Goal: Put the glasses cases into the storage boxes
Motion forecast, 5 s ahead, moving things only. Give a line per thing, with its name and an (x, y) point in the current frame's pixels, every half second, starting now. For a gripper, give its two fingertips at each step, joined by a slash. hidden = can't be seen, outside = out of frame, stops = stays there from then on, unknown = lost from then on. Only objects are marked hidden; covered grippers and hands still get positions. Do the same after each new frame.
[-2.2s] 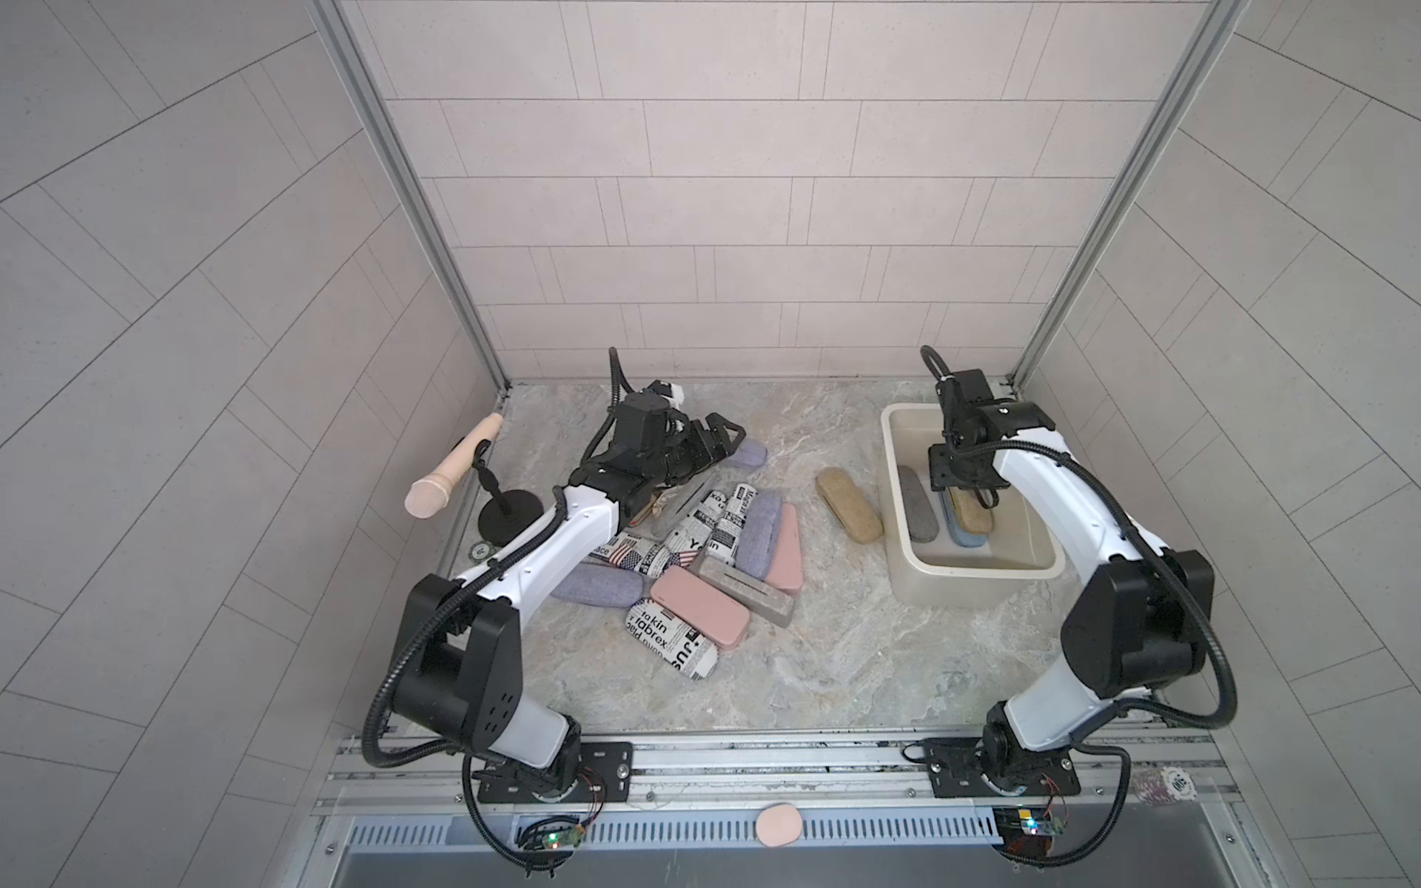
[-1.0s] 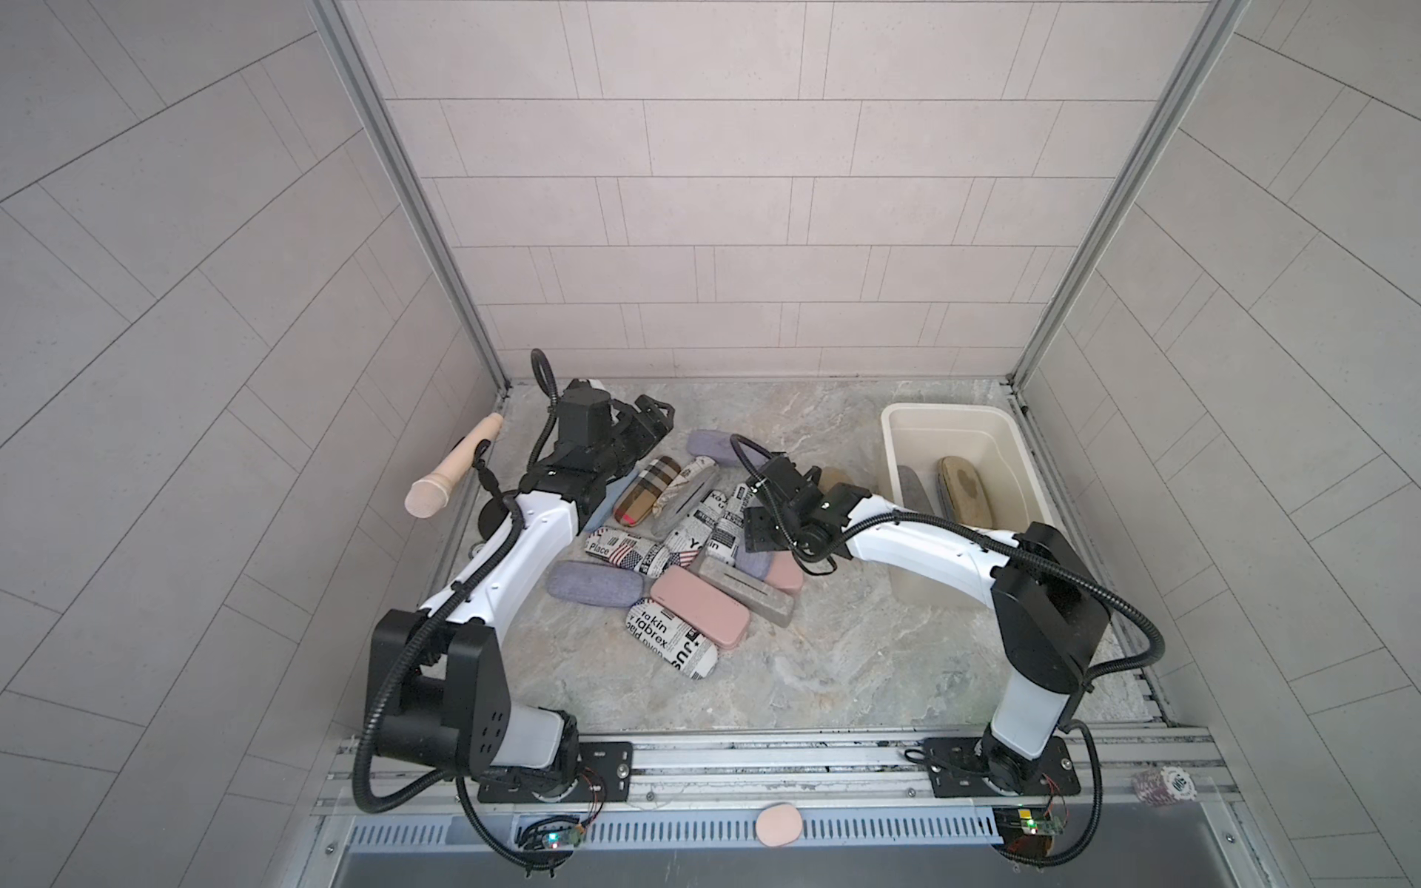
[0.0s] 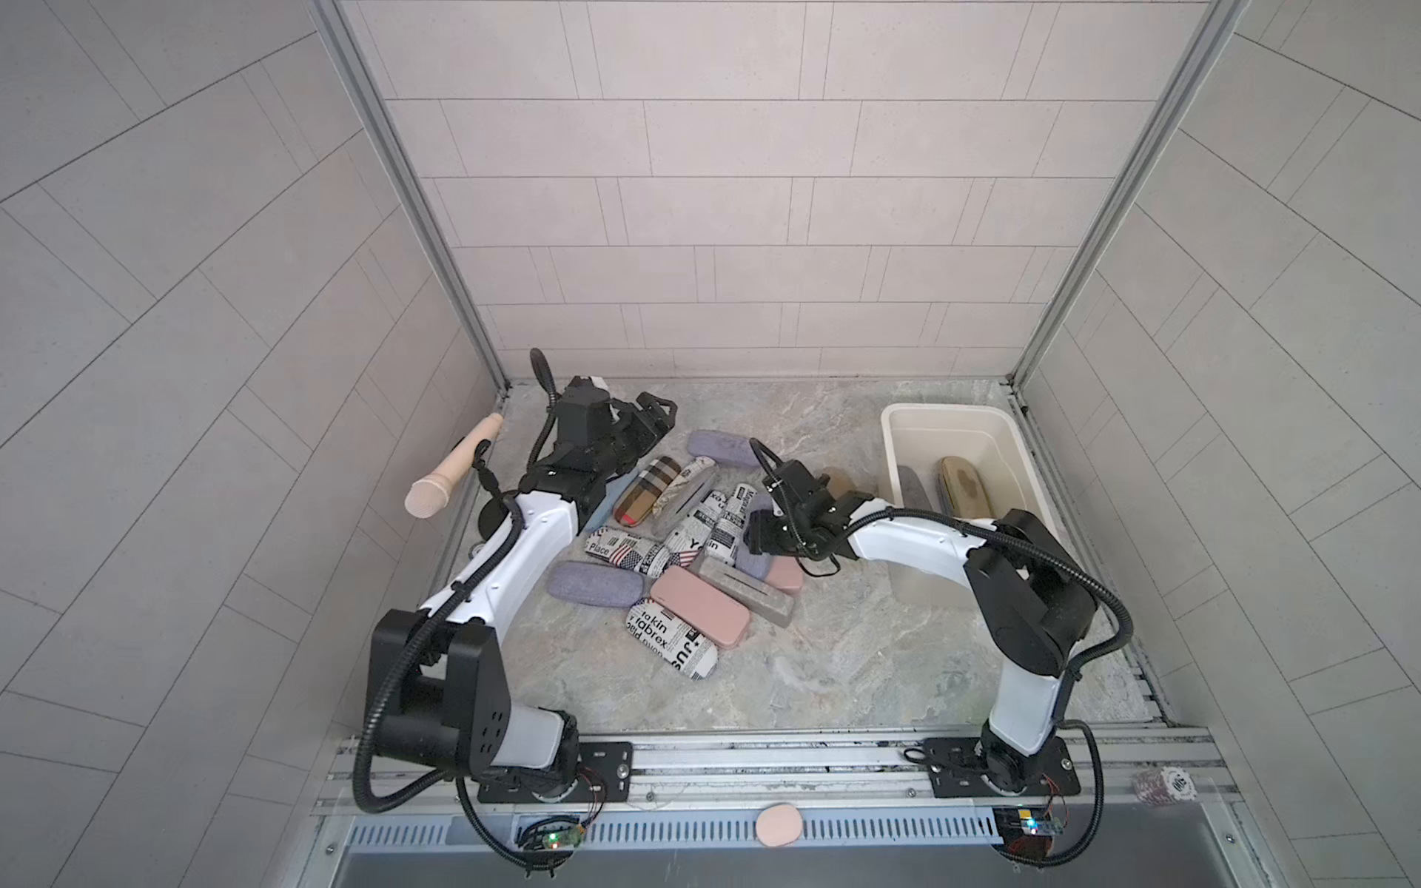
purple fabric glasses case: (759, 533) (759, 533) (779, 508) (804, 476) (849, 450) (977, 448) (991, 482) (990, 484) (953, 480) (915, 497) (915, 497)
left gripper: (646, 393)/(677, 406) (646, 393)/(677, 406) (654, 393)/(687, 406) (665, 393)/(699, 405) (676, 394)/(712, 405) (693, 397)/(731, 411) (701, 404)/(737, 419) (704, 408)/(739, 426) (704, 408)/(739, 426) (695, 405)/(730, 422) (674, 398)/(708, 411)
right gripper: (746, 539)/(777, 546) (748, 538)/(777, 542) (768, 512)/(797, 515) (793, 480)/(822, 482) (837, 454)/(867, 454) (959, 448)/(992, 448) (974, 478)/(1005, 475) (964, 475)/(1006, 473) (933, 459)/(979, 458) (869, 471)/(911, 468) (818, 496)/(858, 487)

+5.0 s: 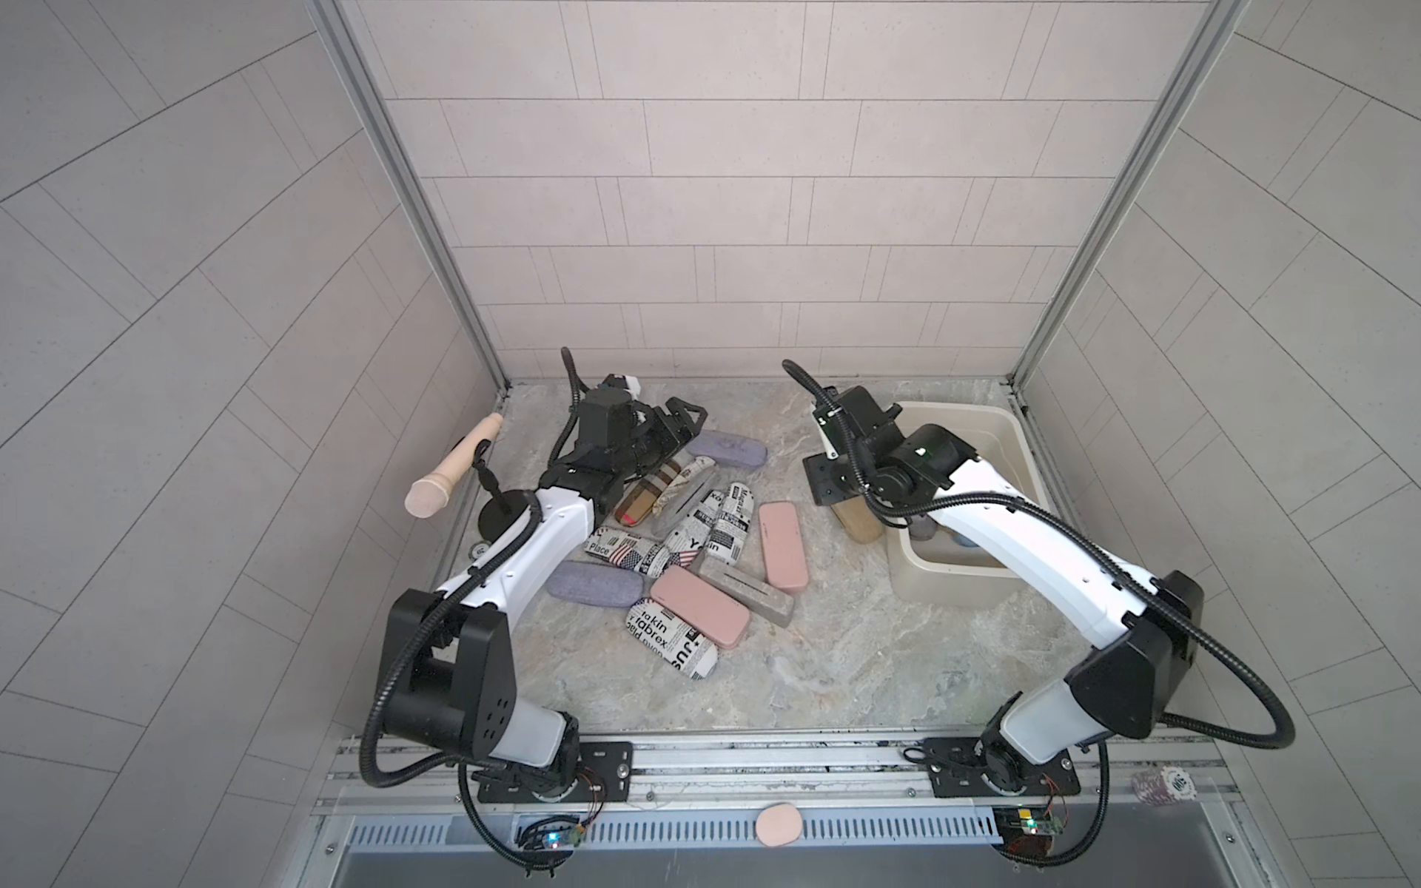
pink glasses case: (782, 546) (782, 546) (782, 546) (782, 546) (785, 545) (788, 516) (819, 478) (864, 439) (901, 458) (933, 504) (928, 524)
left gripper: (673, 397)/(706, 411) (652, 390)/(686, 403) (644, 385)/(680, 396) (644, 387)/(682, 398) (646, 388)/(682, 400) (646, 388)/(682, 400) (677, 397)/(714, 411) (724, 411)/(763, 427) (739, 416)/(779, 434) stops
right gripper: (815, 497)/(855, 488) (781, 527)/(819, 518) (763, 544)/(803, 536) (757, 547)/(800, 539) (763, 547)/(803, 538) (765, 520)/(805, 511) (796, 480)/(837, 474) (840, 438)/(884, 437) (877, 453)/(921, 453) (910, 496)/(955, 496) (902, 518)/(951, 520)

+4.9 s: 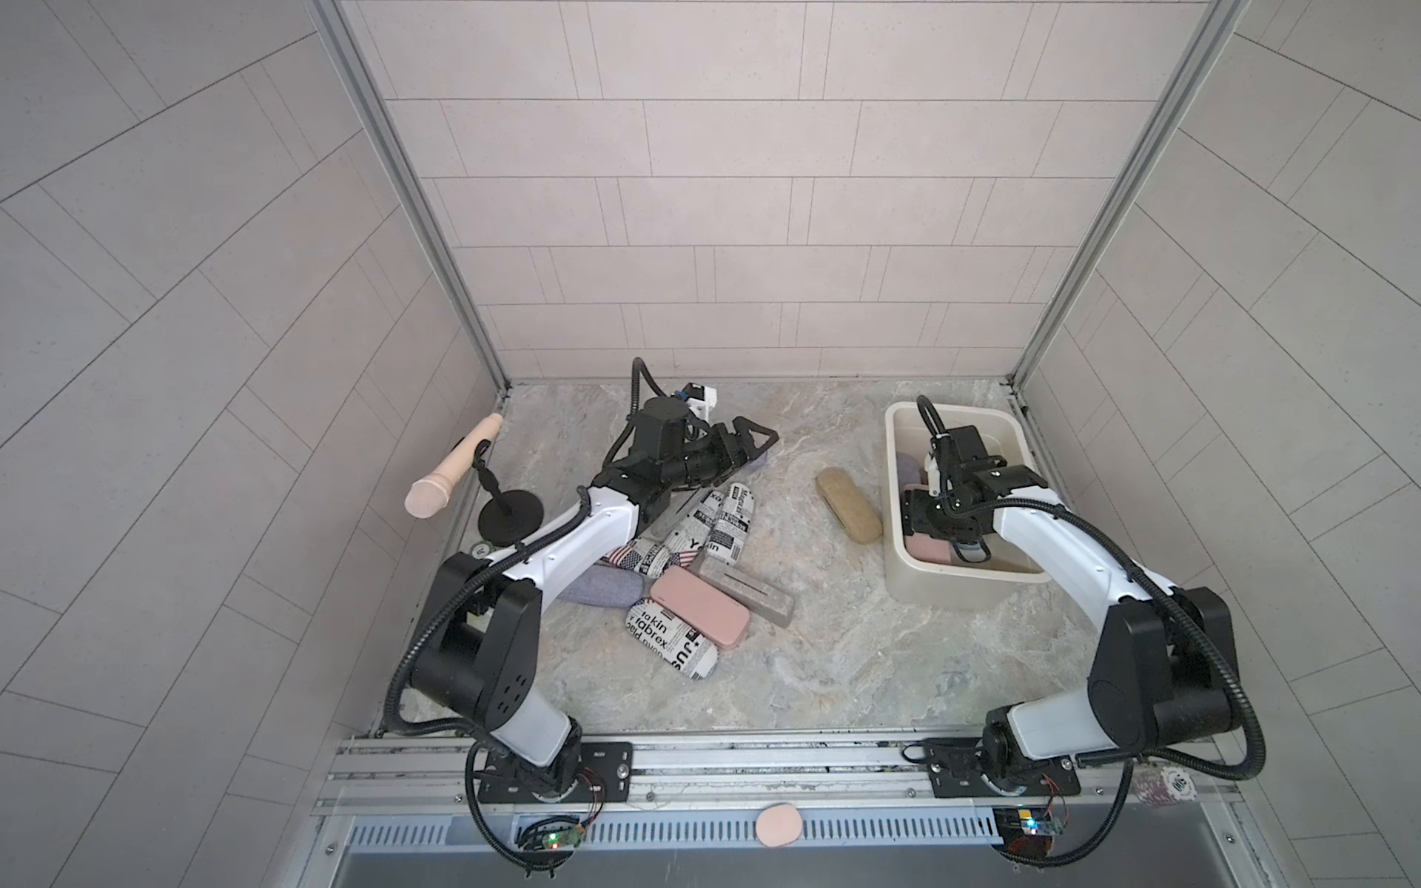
grey rectangular glasses case: (746, 588) (746, 588) (746, 588) (746, 588) (746, 588) (746, 588) (746, 588) (746, 588) (748, 588) (762, 577) (788, 539)
left gripper: (739, 417)/(779, 435) (739, 417)/(777, 435) (731, 415)/(766, 433) (686, 403)/(718, 421) (662, 399)/(692, 415) (648, 397)/(677, 413) stops
right gripper: (904, 522)/(950, 524) (899, 508)/(952, 511) (899, 475)/(950, 477) (839, 497)/(884, 493) (785, 542)/(822, 525) (737, 586)/(766, 559) (735, 593)/(761, 569) (736, 595)/(759, 571) (739, 595)/(759, 575) (753, 586)/(773, 564) (777, 551)/(802, 531)

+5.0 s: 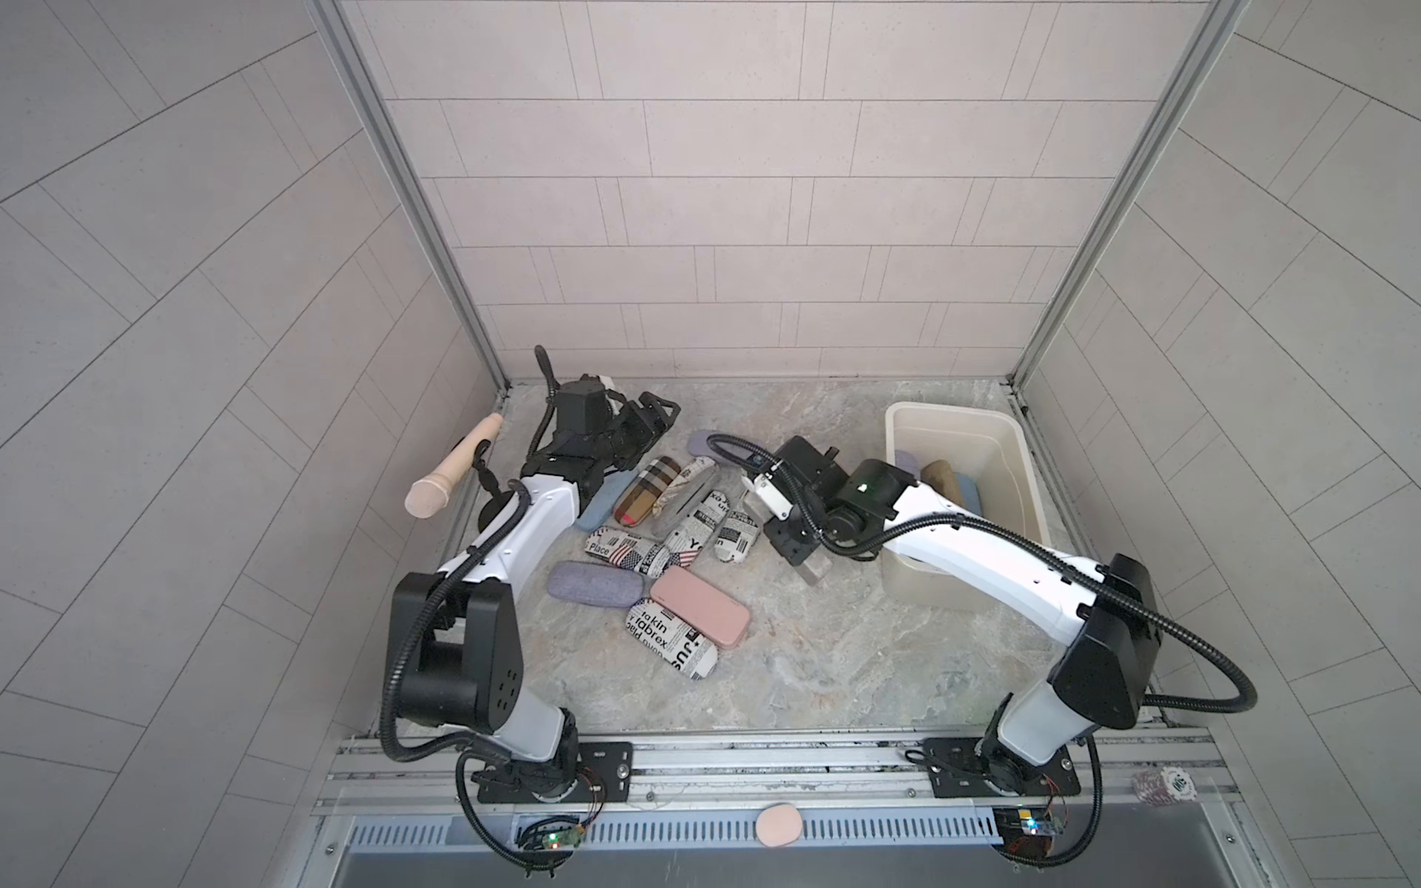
grey rectangular glasses case: (788, 539) (875, 462) (969, 450) (987, 476) (985, 491) (985, 498) hidden (986, 499) stops
left gripper: (646, 393)/(679, 408) (666, 394)/(701, 410) (688, 400)/(722, 416) (692, 402)/(727, 419) (693, 402)/(728, 420) (693, 402)/(728, 420) (683, 401)/(716, 418) (658, 396)/(689, 412) (642, 390)/(676, 405) stops
right gripper: (777, 551)/(802, 531) (861, 471)/(892, 458) (949, 453)/(983, 448) (967, 475)/(998, 471) (960, 485)/(1000, 479) (943, 474)/(987, 471) (851, 496)/(889, 490) (800, 510)/(836, 499) (799, 516)/(837, 503) (811, 512)/(852, 499) (813, 511)/(856, 499)

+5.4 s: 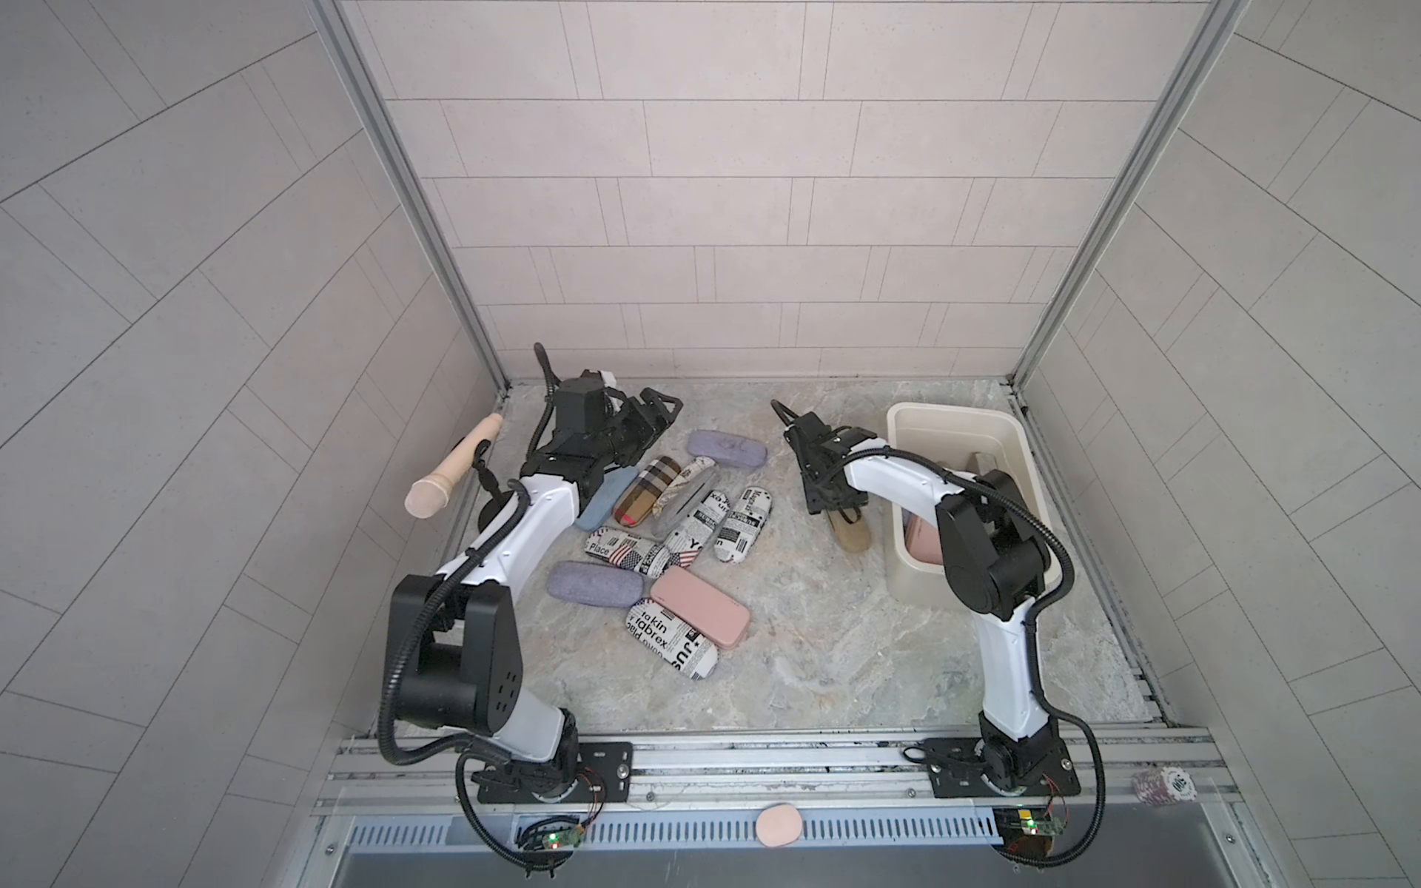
tan fabric glasses case: (844, 515) (825, 532) (823, 535) (824, 535) (819, 524) (875, 456) (941, 448) (929, 466) (914, 472) stops
left gripper: (648, 388)/(684, 402) (650, 388)/(686, 402) (652, 388)/(688, 404) (655, 391)/(690, 404) (655, 391)/(690, 404) (687, 397)/(724, 412) (730, 410)/(767, 430) (745, 420)/(782, 442) (746, 422)/(782, 446) (742, 420)/(770, 443) (706, 460)/(730, 475)
right gripper: (815, 511)/(859, 499) (792, 524)/(844, 517) (792, 524)/(845, 518) (799, 542)/(844, 533) (797, 531)/(839, 522) (855, 460)/(895, 457) (921, 445)/(961, 450) (912, 460)/(949, 465) (900, 462)/(939, 466) (906, 459)/(943, 465) (917, 461)/(943, 476)

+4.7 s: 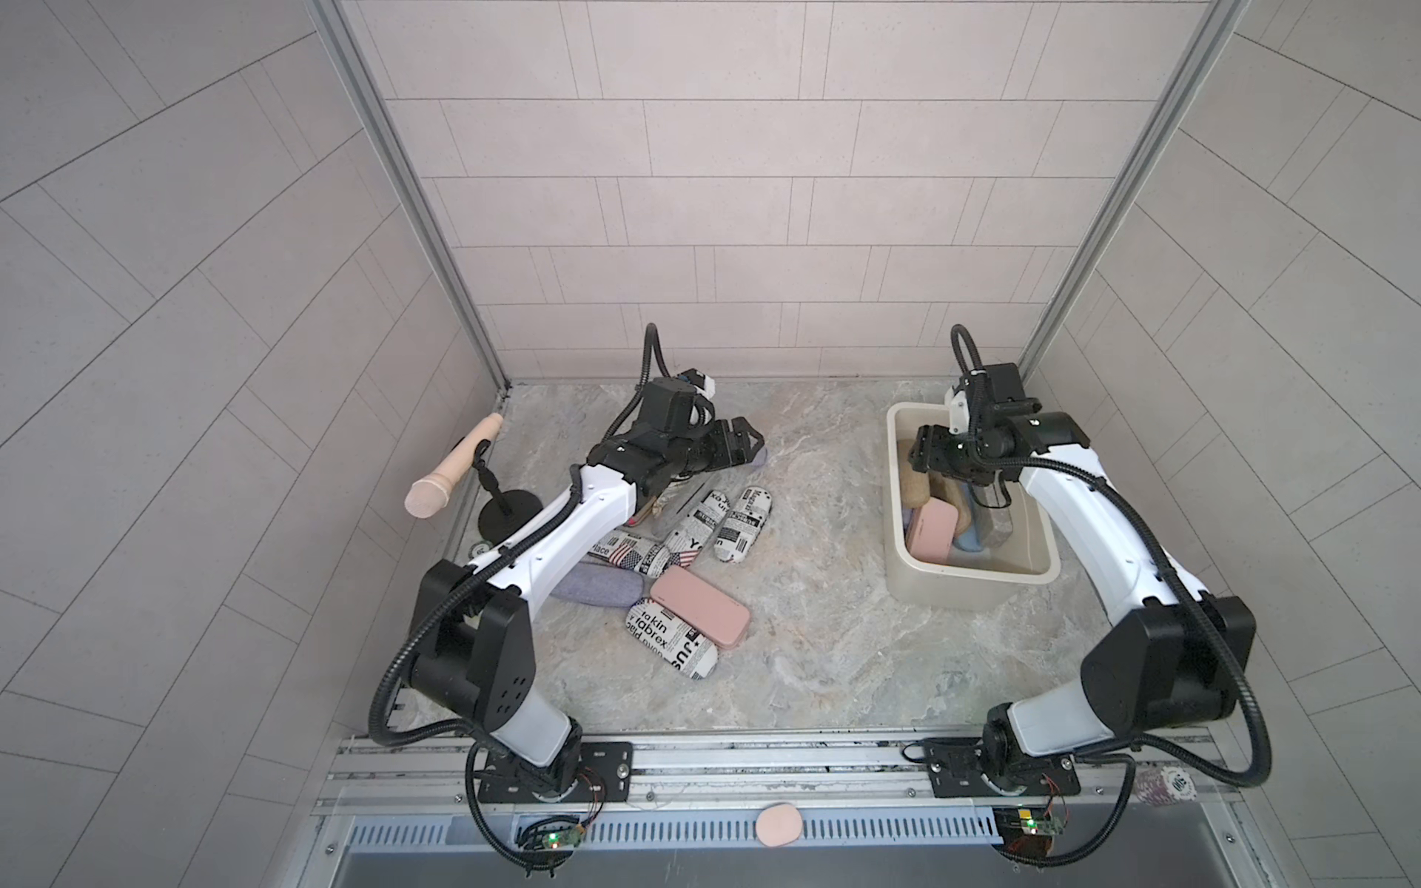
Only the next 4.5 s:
translucent glasses case: (684, 499) (684, 499) (684, 499) (684, 499) (691, 488) (727, 468) (782, 450) (793, 446) (795, 444) (899, 413)
left gripper: (739, 420)/(764, 442) (691, 478)/(717, 492) (673, 504)/(704, 522) (673, 504)/(702, 520) (684, 484)/(711, 499) (724, 466)/(747, 479) (779, 455)/(794, 466) (791, 453)/(806, 464) (784, 446)/(813, 464) (764, 440)/(784, 444)
right gripper: (910, 457)/(946, 464) (917, 463)/(940, 481) (908, 468)/(930, 486) (906, 468)/(928, 486) (905, 459)/(925, 478) (864, 440)/(883, 460) (797, 419)/(815, 439) (775, 422)/(793, 440) (779, 422)/(797, 437) (879, 397)/(906, 411)

